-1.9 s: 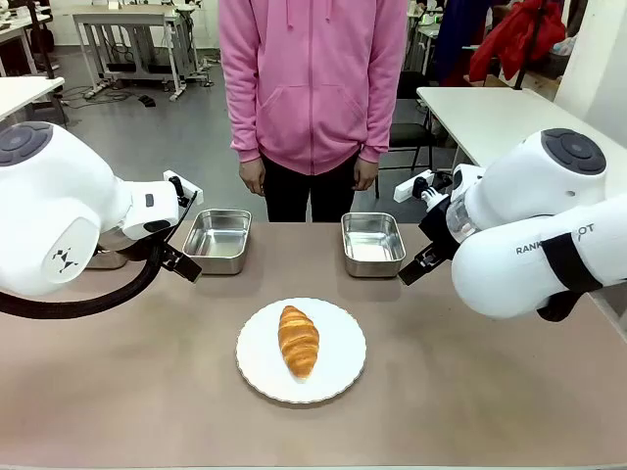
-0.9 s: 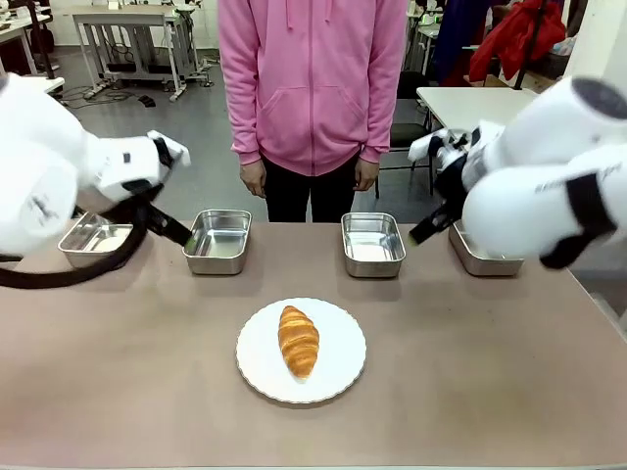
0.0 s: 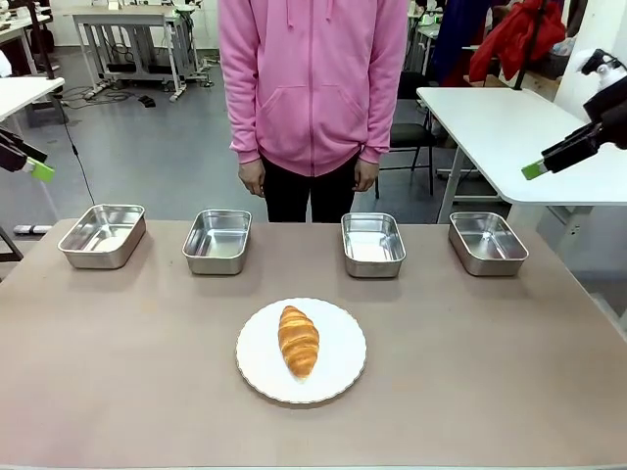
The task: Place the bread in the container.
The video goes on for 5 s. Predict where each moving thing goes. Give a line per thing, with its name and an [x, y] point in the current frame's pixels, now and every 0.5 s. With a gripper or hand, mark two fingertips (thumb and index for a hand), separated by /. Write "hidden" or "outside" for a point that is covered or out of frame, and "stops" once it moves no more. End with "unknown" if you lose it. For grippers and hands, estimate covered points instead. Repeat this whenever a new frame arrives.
right gripper: [526, 177]/[523, 171] [529, 176]/[526, 170] [556, 166]/[553, 160] [577, 154]/[574, 146] [576, 144]/[573, 137] [571, 138]/[568, 131] stops

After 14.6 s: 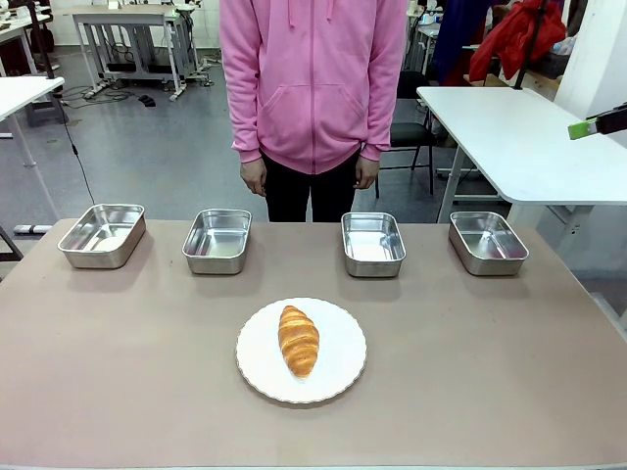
hand on the left: [264, 187]/[264, 196] [263, 188]/[263, 196] [263, 188]/[263, 196] [263, 188]/[263, 196] [263, 188]/[263, 196] [261, 189]/[261, 198] [254, 194]/[252, 205] [236, 200]/[226, 209] stops
hand on the right: [358, 181]/[356, 188] [358, 182]/[356, 189] [358, 182]/[356, 189] [357, 182]/[355, 189] [357, 182]/[355, 189] [357, 182]/[355, 189] [360, 182]/[358, 189] [371, 182]/[369, 189] [387, 185]/[383, 191] [390, 190]/[385, 196] [375, 188]/[370, 194]

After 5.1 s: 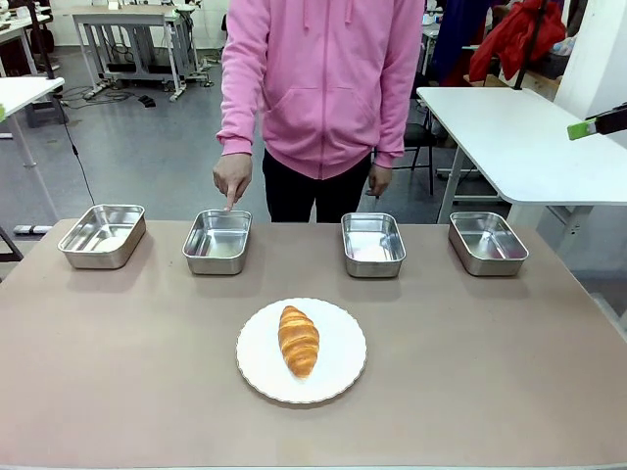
left gripper: outside [77, 66]/[116, 65] [180, 169]/[238, 171] [208, 199]/[266, 196] [236, 228]/[294, 220] [252, 271]/[312, 266] [268, 311]/[326, 303] [270, 339]/[327, 329] [271, 347]/[326, 338] [273, 350]/[326, 341] [279, 347]/[320, 340]
hand on the right: [372, 188]/[367, 194] [353, 184]/[350, 191] [354, 182]/[352, 189] stops

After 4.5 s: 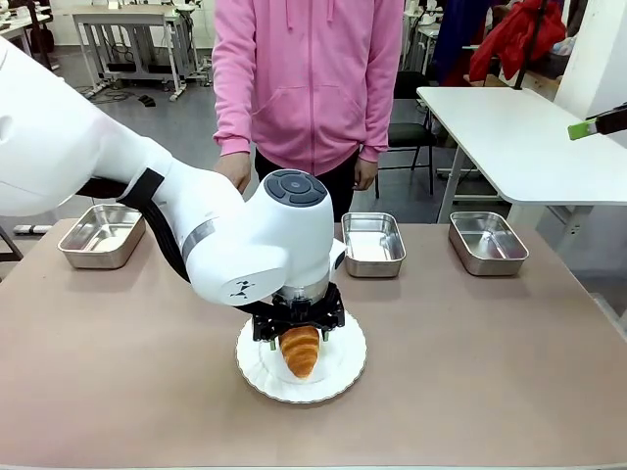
golden croissant: [299, 341] [299, 340] [300, 340] [274, 304] [241, 258] [215, 223] [215, 228] [217, 226] [221, 239] stops
left gripper: [273, 350]/[326, 341] [279, 347]/[320, 340] [285, 345]/[315, 339] [260, 309]/[288, 304] [227, 264]/[257, 261] [201, 229]/[231, 228] [202, 233]/[231, 232] [201, 231]/[237, 230] [200, 229]/[244, 228] [200, 229]/[245, 227] [180, 220]/[227, 217]
hand on the left: [238, 200]/[230, 211] [238, 200]/[230, 211] [238, 200]/[230, 211] [239, 199]/[231, 210] [240, 198]/[232, 209] [241, 197]/[232, 208] [241, 196]/[232, 208] [242, 195]/[233, 208] [242, 195]/[233, 208] [243, 194]/[235, 206] [257, 189]/[251, 195]

